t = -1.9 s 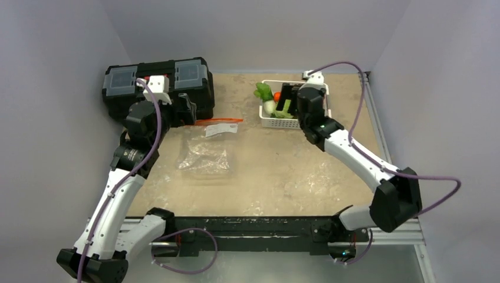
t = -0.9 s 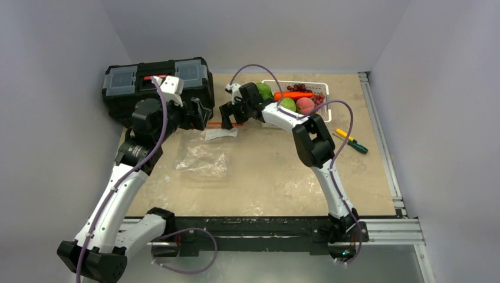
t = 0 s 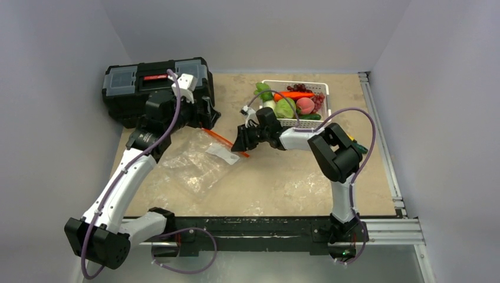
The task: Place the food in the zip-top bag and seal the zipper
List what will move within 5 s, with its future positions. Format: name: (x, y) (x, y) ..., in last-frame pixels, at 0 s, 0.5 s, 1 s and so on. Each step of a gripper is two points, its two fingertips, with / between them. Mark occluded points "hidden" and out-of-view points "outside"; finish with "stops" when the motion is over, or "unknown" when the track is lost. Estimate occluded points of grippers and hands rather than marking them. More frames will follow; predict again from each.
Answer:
clear zip-top bag with orange zipper: (200, 162) (216, 155) (228, 145) (216, 150) (207, 150) (203, 150) (204, 148) (205, 146) (207, 141) stops
robot's left gripper: (198, 107)/(219, 113) (203, 108)/(223, 112) (218, 123)/(234, 121) (221, 126)/(236, 123) (221, 127)/(231, 127) (222, 129)/(229, 129) (224, 130)/(226, 130) (223, 127)/(223, 127) (222, 125)/(222, 125) (221, 124)/(222, 124) (214, 124)/(223, 125)
robot's right gripper: (231, 150)/(234, 149) (243, 150)/(243, 150) (258, 141)/(259, 140) (244, 149)/(245, 148) (232, 144)/(234, 143) (228, 143)/(229, 143) (225, 143)/(227, 143) (220, 145)/(242, 137) (228, 132)/(247, 133) (228, 135)/(231, 135) (226, 131)/(228, 131)

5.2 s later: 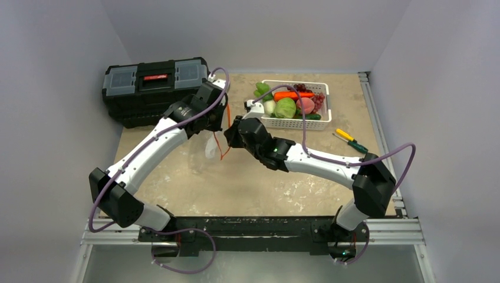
green cabbage: (286, 108) (286, 108) (286, 108) (286, 108) (285, 108) (284, 108) (281, 105) (254, 122) (232, 133) (231, 136) (233, 133)
robot's left gripper: (216, 123)/(217, 124) (207, 122)/(208, 122) (216, 128)/(216, 128) (215, 125)/(216, 125) (217, 125)/(218, 125) (217, 125)/(218, 125) (219, 125)/(219, 125) (220, 126)/(221, 126) (218, 123)/(219, 123) (225, 125)/(225, 125) (226, 123)/(227, 123)
robot's right gripper: (225, 132)/(227, 132) (229, 143)/(230, 143) (231, 138)/(249, 136) (268, 109)/(292, 112) (276, 101)/(298, 107) (285, 107)/(292, 109) (288, 97)/(297, 99) (248, 123)/(253, 123) (232, 131)/(235, 133) (228, 135)/(236, 135) (230, 129)/(239, 130)

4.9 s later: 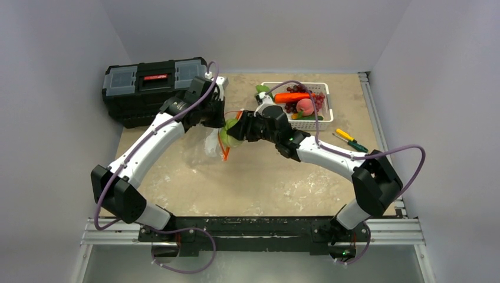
clear zip-top bag with orange zipper: (213, 141) (220, 140) (219, 145) (226, 144) (230, 143) (223, 141) (220, 141) (220, 141) (217, 139) (209, 138) (197, 147)
green cabbage: (231, 134) (241, 128) (236, 137) (239, 140) (237, 139) (217, 148) (211, 151) (212, 150) (212, 149) (205, 152) (192, 164)
robot's left gripper: (225, 124)/(226, 124) (234, 126)/(234, 126) (230, 127)/(230, 127) (238, 126)/(238, 126) (242, 131)/(243, 131) (233, 126)/(233, 126) (229, 125)/(230, 126) (230, 126)/(230, 126) (221, 124)/(221, 124) (198, 123)/(198, 123) (188, 128)/(189, 128)
robot's right gripper: (230, 130)/(238, 130) (239, 119)/(244, 125) (230, 143)/(237, 141) (232, 137)/(236, 138) (240, 126)/(244, 132) (236, 136)/(250, 139) (247, 134)/(264, 135) (235, 145)/(246, 147) (231, 132)/(232, 132) (220, 134)/(221, 134) (214, 144)/(214, 144)

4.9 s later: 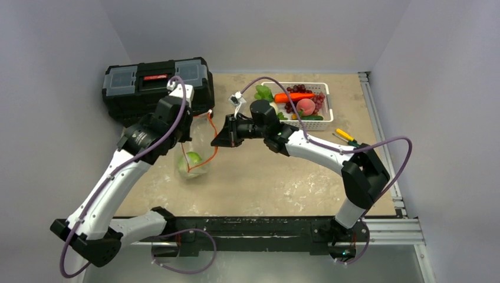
clear zip-top bag with orange zipper: (196, 146) (204, 149) stops
pink peach: (305, 107) (305, 107) hidden hidden (305, 107) hidden hidden hidden (221, 136) (217, 145) (214, 152)
robot's left gripper: (184, 128)/(185, 128) (207, 126)/(207, 126) (210, 128)/(211, 128) (209, 128)/(210, 129) (209, 128)/(210, 128) (209, 129)/(209, 129) (208, 128)/(209, 128) (207, 129)/(207, 129) (205, 128)/(205, 128) stops
robot's right gripper: (212, 143)/(213, 143) (226, 144)/(237, 142) (268, 108)/(284, 114) (282, 85)/(298, 96) (297, 99)/(318, 104) (302, 104)/(315, 106) (286, 91)/(302, 94) (229, 142)/(240, 132) (213, 138)/(225, 131) (203, 134)/(221, 127) (208, 135)/(227, 129)

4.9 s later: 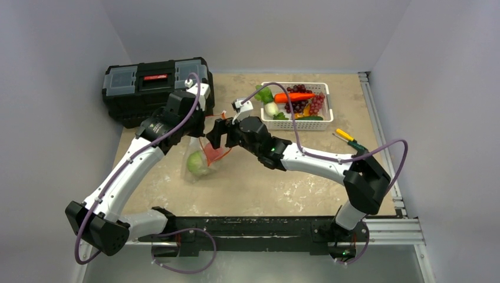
clear zip-top bag with orange zipper: (206, 149) (206, 149) (201, 151) (201, 145) (203, 129) (200, 138) stops
green cabbage: (198, 163) (198, 163) (191, 160) (193, 157) (213, 147) (202, 155) (196, 158) stops
pink peach: (213, 152) (215, 152) (213, 157) (209, 155) hidden (201, 137) stops
robot's left gripper: (203, 126)/(204, 126) (204, 127)/(204, 127) (203, 128)/(204, 128) (199, 127)/(199, 127) (182, 119)/(183, 119) (181, 120)/(182, 120) (188, 124)/(189, 124) stops
robot's right gripper: (207, 135)/(227, 128) (220, 145)/(238, 139) (220, 168)/(230, 164) (208, 157)/(209, 157) (200, 132)/(201, 132) (204, 140)/(206, 140) (219, 136)/(234, 131) (268, 101)/(287, 102) (294, 103)/(307, 110) (285, 93)/(291, 104) (286, 95)/(288, 102)

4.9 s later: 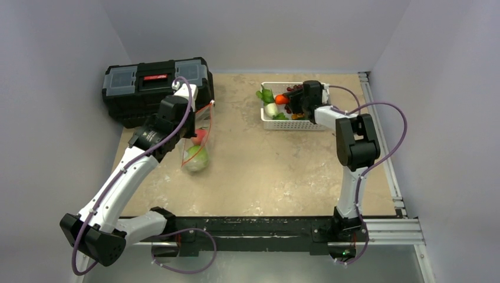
orange carrot with green leaves: (287, 98) (262, 112) (240, 119) (222, 113) (206, 131) (200, 133) (199, 132) (194, 137) (202, 143) (208, 144) (210, 145)
robot's right gripper: (285, 95)/(287, 103) (288, 81)/(294, 86) (238, 121)/(245, 120) (216, 114)/(225, 113) (202, 133)/(212, 131) (191, 141)/(203, 137) (192, 148)/(210, 141) (190, 145)/(197, 143) (192, 153)/(203, 153) (205, 143)/(223, 138) (217, 121)/(231, 120)

